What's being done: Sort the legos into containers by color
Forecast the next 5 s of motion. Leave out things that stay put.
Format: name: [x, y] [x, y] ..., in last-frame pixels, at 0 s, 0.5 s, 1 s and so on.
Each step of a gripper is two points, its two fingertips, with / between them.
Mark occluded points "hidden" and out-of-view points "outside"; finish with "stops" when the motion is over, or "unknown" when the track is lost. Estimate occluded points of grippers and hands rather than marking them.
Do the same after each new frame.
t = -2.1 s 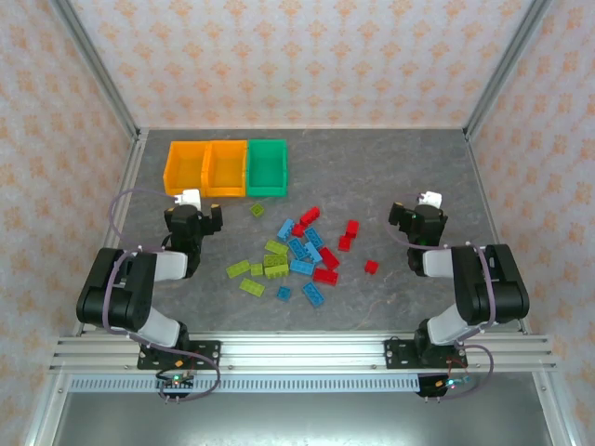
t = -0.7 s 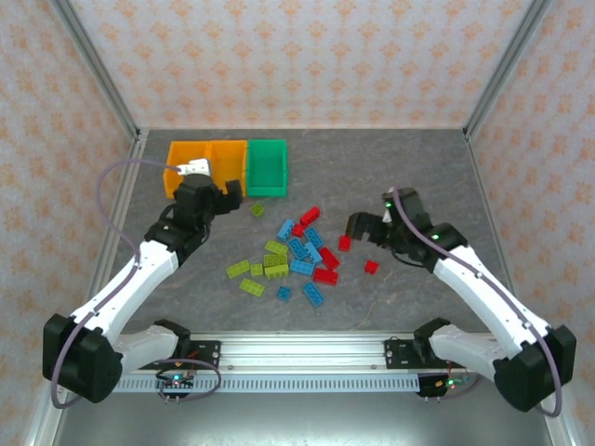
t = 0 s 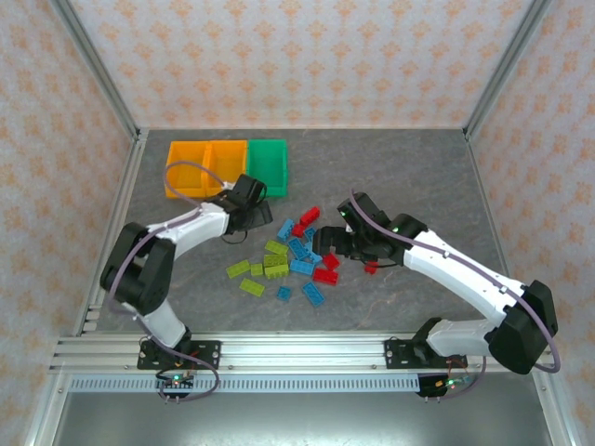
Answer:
small red brick: hidden [352, 228] [352, 228] [352, 228] [352, 228] [352, 227] [351, 224] [350, 222] hidden [269, 173] [269, 172]
robot's left gripper: [236, 222]/[262, 214] [247, 213]/[266, 208] [249, 215]/[259, 213] [210, 171]/[219, 167] [182, 160]/[190, 155] [179, 152]/[194, 143] [223, 186]/[253, 196] [217, 201]/[250, 217] [204, 197]/[240, 212] [203, 196]/[239, 211] [214, 199]/[247, 213]
robot's right gripper: [319, 245]/[352, 249] [322, 245]/[355, 250] [322, 245]/[354, 251] [321, 244]/[354, 251] [325, 240]/[358, 246] [339, 229]/[372, 239] [342, 221]/[365, 229] [350, 214]/[355, 216] [283, 159]/[289, 160] [258, 163]/[273, 163] [275, 167]/[294, 166]

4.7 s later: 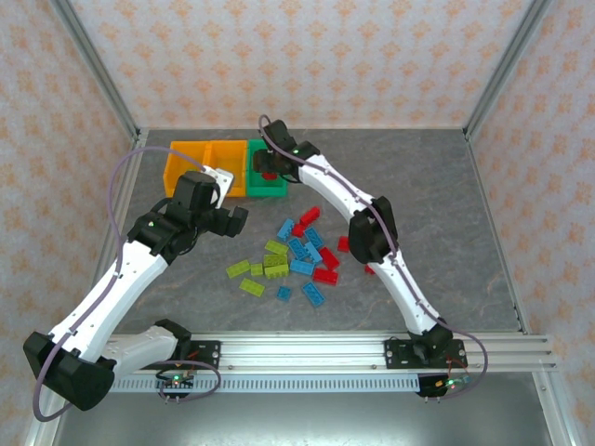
long blue brick: [285, 229] [285, 230] [284, 231] hidden hidden hidden hidden [233, 169] stops
robot's left gripper: [203, 196]/[239, 211] [235, 205]/[265, 214] [273, 227]/[292, 232] [279, 230]/[288, 232] [267, 206]/[274, 208] [225, 155]/[232, 155] [221, 163]/[235, 162] [262, 163]/[275, 167] [263, 203]/[282, 224] [262, 209]/[280, 236] [203, 184]/[239, 202]
robot's right gripper: [258, 163]/[274, 163] [304, 182]/[326, 183] [340, 236]/[364, 238] [340, 237]/[364, 241] [340, 234]/[364, 238] [341, 232]/[366, 237] [346, 227]/[371, 235] [358, 230]/[386, 243] [367, 265]/[385, 275] [360, 238]/[368, 242] [286, 184]/[294, 183]

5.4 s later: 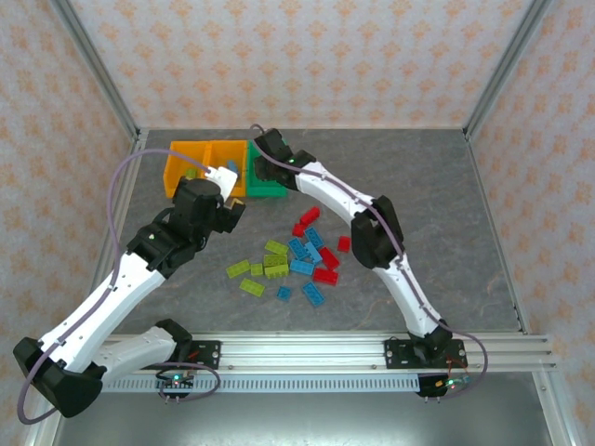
long green brick: [238, 269] [238, 269] [238, 269] [238, 269] [238, 269] hidden hidden hidden [190, 180] stops
robot's left gripper: [196, 183]/[232, 199] [190, 182]/[227, 197] [197, 218]/[233, 212] [215, 273]/[246, 261] [226, 273]/[252, 263] [228, 273]/[245, 266] [209, 215]/[225, 204] [189, 165]/[201, 154] [172, 164]/[192, 148] [224, 184]/[252, 183] [221, 223]/[248, 241]
robot's right gripper: [261, 167]/[271, 166] [260, 167]/[276, 164] [315, 201]/[346, 198] [326, 232]/[358, 231] [323, 232]/[354, 233] [321, 233]/[352, 235] [302, 247]/[332, 246] [306, 242]/[335, 243] [311, 241]/[341, 242] [309, 238]/[342, 239] [305, 237]/[326, 236]

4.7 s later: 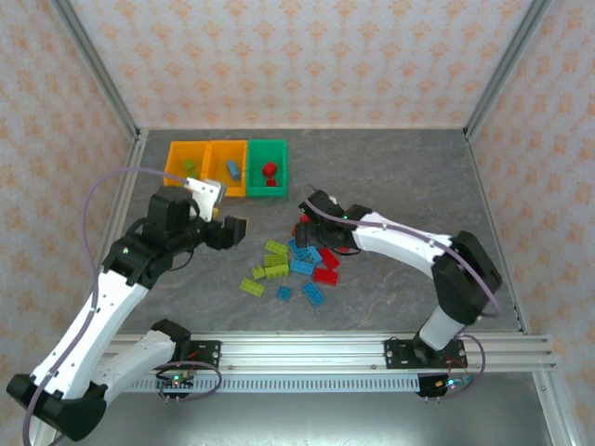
long blue brick: hidden hidden hidden [244, 168] [235, 158] [226, 178] stops
robot's left gripper: [218, 211]/[244, 220] [218, 224]/[246, 244] [206, 220]/[238, 238] [184, 217]/[221, 230] [182, 217]/[220, 229] [185, 217]/[222, 229] [225, 246]/[254, 247] [234, 286]/[259, 282] [248, 271]/[269, 274] [254, 273]/[265, 275] [233, 229]/[242, 227]
robot's right gripper: [304, 237]/[333, 236] [310, 237]/[323, 237] [299, 216]/[307, 216] [242, 172]/[249, 171] [226, 156]/[241, 154] [239, 164]/[258, 159] [322, 220]/[349, 213] [337, 237]/[366, 234] [335, 237]/[365, 235] [337, 235]/[367, 235] [326, 241]/[354, 240]

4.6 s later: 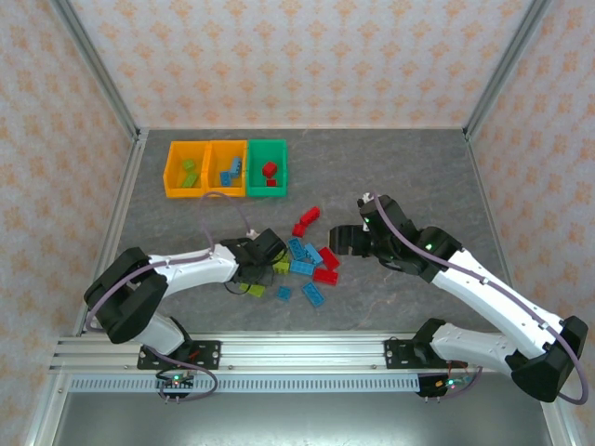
long red brick: [310, 216] [310, 216] [310, 216] [310, 216] [310, 216] [309, 217] [315, 217] hidden hidden [277, 170] [277, 170]
robot's left gripper: [254, 272]/[264, 273] [221, 208]/[231, 206] [182, 154]/[190, 149] [187, 170]/[201, 161] [255, 202]/[272, 205] [235, 218]/[265, 236] [218, 213]/[252, 231] [209, 212]/[245, 229] [198, 208]/[236, 223] [170, 212]/[212, 212] [220, 282]/[244, 264]
robot's right gripper: [335, 237]/[365, 236] [322, 240]/[350, 239] [320, 237]/[348, 238] [326, 230]/[355, 233] [315, 217]/[346, 224] [303, 213]/[320, 220] [316, 193]/[321, 195] [267, 162]/[271, 161] [263, 166]/[278, 164] [301, 194]/[323, 189] [329, 249]/[360, 241]

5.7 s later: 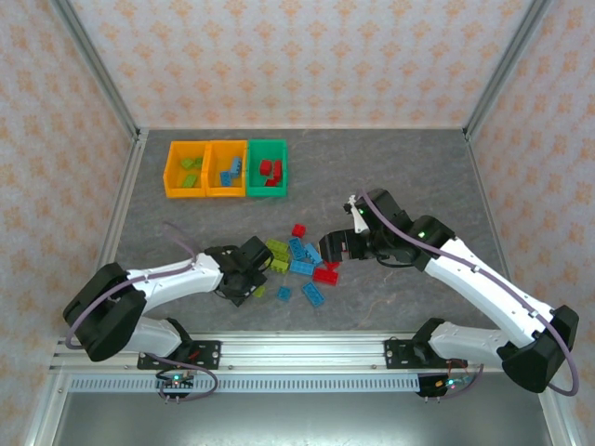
long green brick: [252, 287] [249, 291] [211, 204] [192, 171] stops
small red brick: [344, 243] hidden [344, 243] [344, 243] [344, 243] [344, 243] [344, 243] hidden hidden hidden [261, 181]
robot's left gripper: [244, 295]/[257, 282] [245, 291]/[253, 285] [198, 186]/[206, 179] [175, 160]/[187, 148] [183, 163]/[198, 148] [248, 203]/[273, 210] [255, 226]/[276, 250] [223, 213]/[253, 236] [194, 204]/[231, 220] [192, 203]/[229, 219] [204, 213]/[241, 218]
robot's right gripper: [325, 249]/[357, 243] [318, 252]/[349, 248] [316, 248]/[347, 245] [325, 243]/[356, 242] [336, 232]/[370, 237] [335, 233]/[367, 241] [340, 241]/[349, 243] [299, 193]/[308, 194] [253, 165]/[264, 165] [253, 168]/[270, 166] [297, 200]/[323, 197]

